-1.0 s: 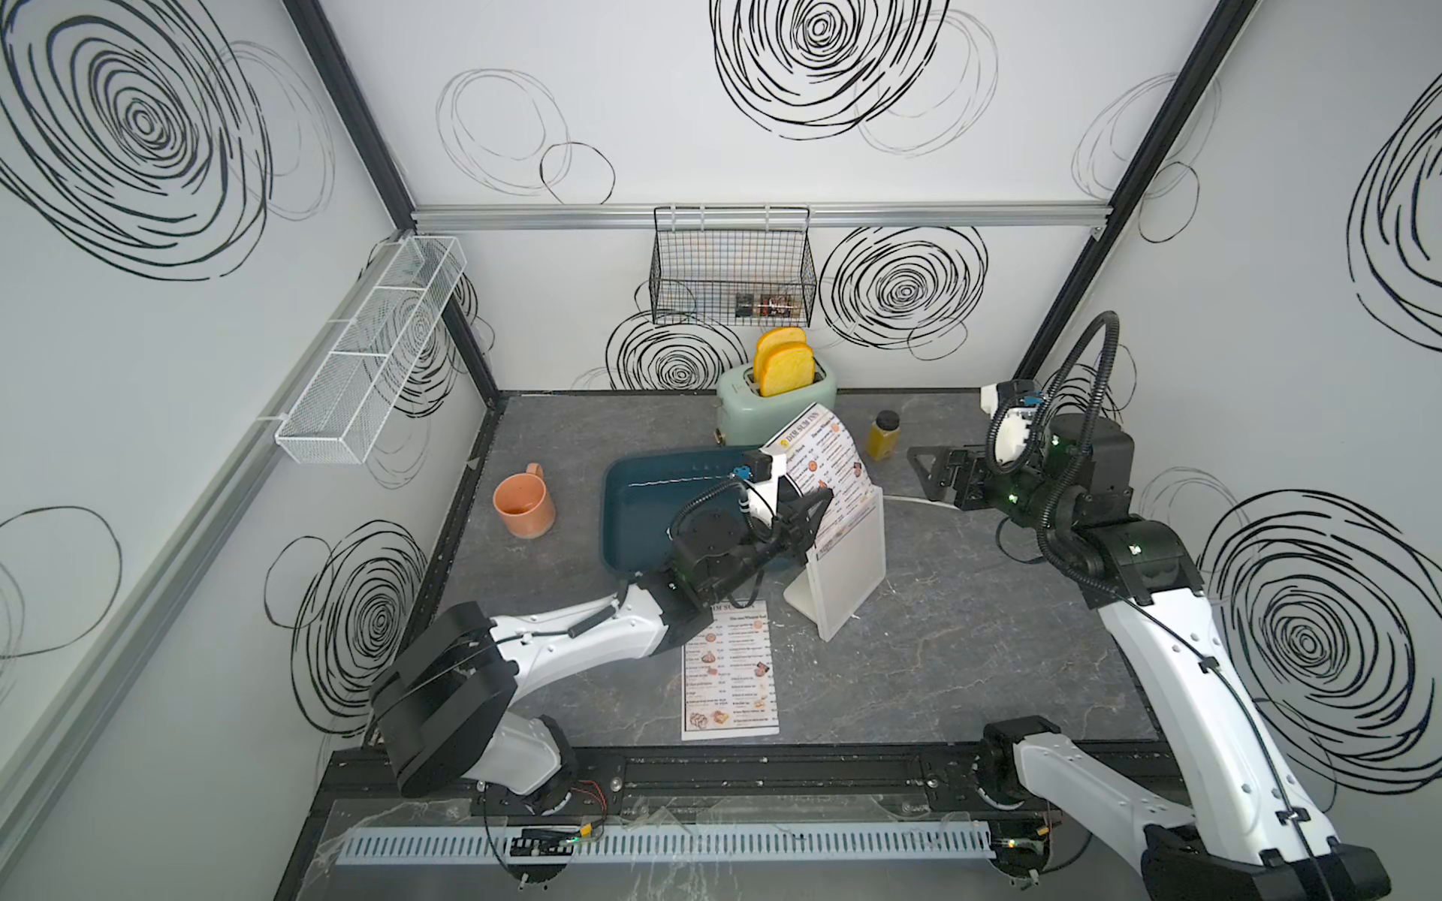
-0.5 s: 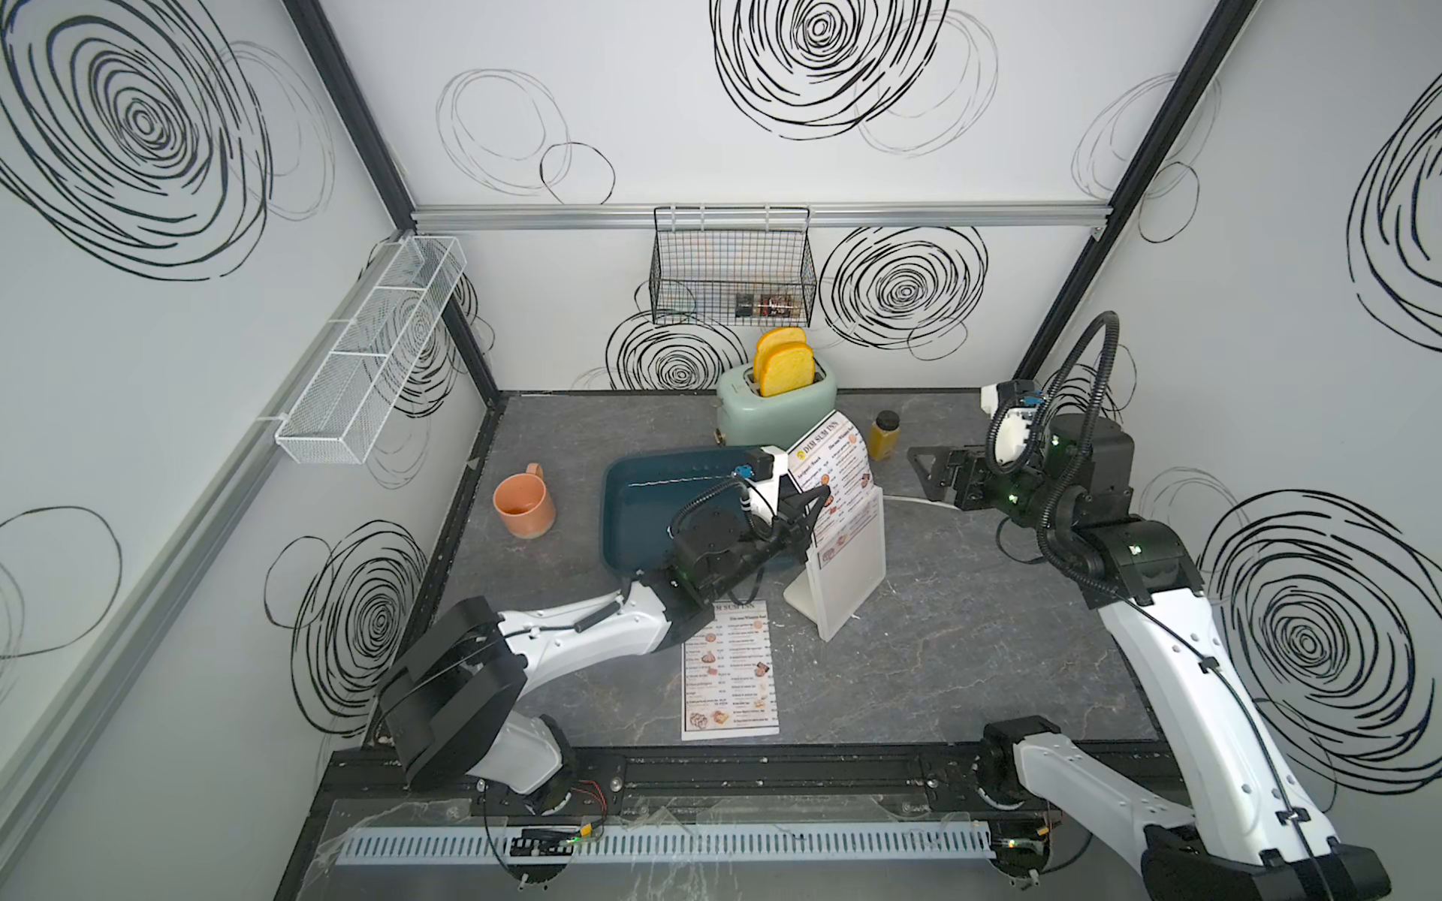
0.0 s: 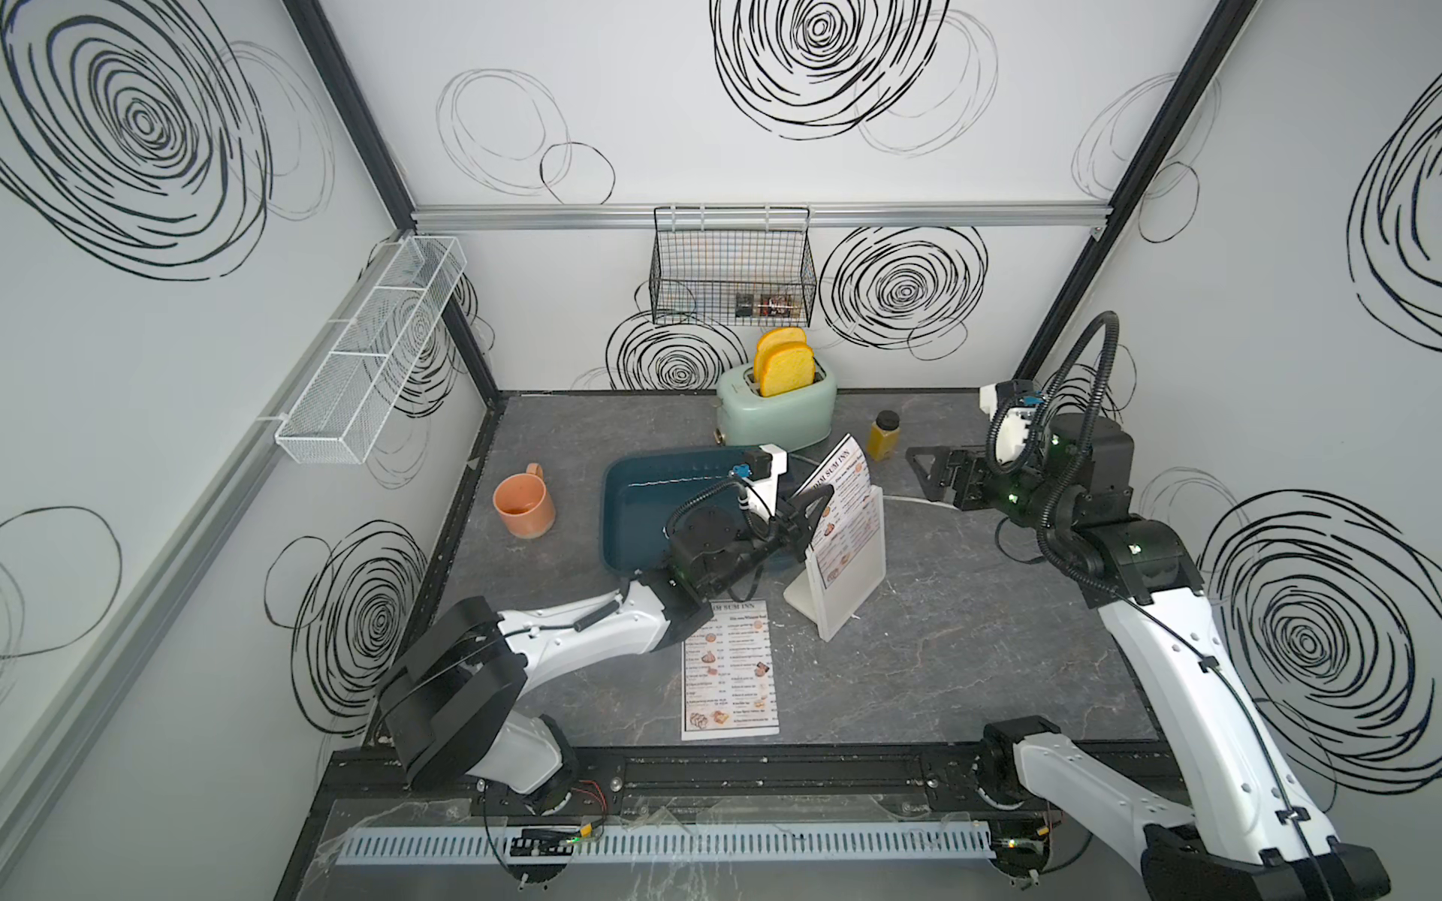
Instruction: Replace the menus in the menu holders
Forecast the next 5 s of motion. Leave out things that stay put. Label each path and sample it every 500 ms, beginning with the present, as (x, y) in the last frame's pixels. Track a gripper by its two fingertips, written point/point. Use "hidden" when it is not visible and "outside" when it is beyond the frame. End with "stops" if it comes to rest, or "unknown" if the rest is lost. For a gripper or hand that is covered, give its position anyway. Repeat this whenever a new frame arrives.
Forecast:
printed menu sheet: (840, 516) (847, 554) (849, 561) (849, 565) (849, 565) (844, 554) (840, 547) (850, 566) (863, 579) stops
robot's left gripper: (823, 483)/(833, 489) (841, 495)/(843, 497) (841, 505)/(850, 510) (827, 499)/(853, 520) (796, 537)/(829, 565) (779, 530)/(803, 546) (780, 516)/(812, 540) (831, 550)/(836, 557) (827, 532)/(848, 576) (623, 499)/(680, 511) (548, 532)/(604, 526)
robot's right gripper: (907, 453)/(959, 451) (831, 453)/(862, 450) (831, 465)/(848, 466) (845, 483)/(860, 485) (849, 489)/(871, 490) (939, 471)/(972, 479) (956, 486)/(989, 499) (956, 483)/(988, 494) (967, 483)/(1003, 496) (967, 539)/(1011, 558) (928, 516)/(975, 520)

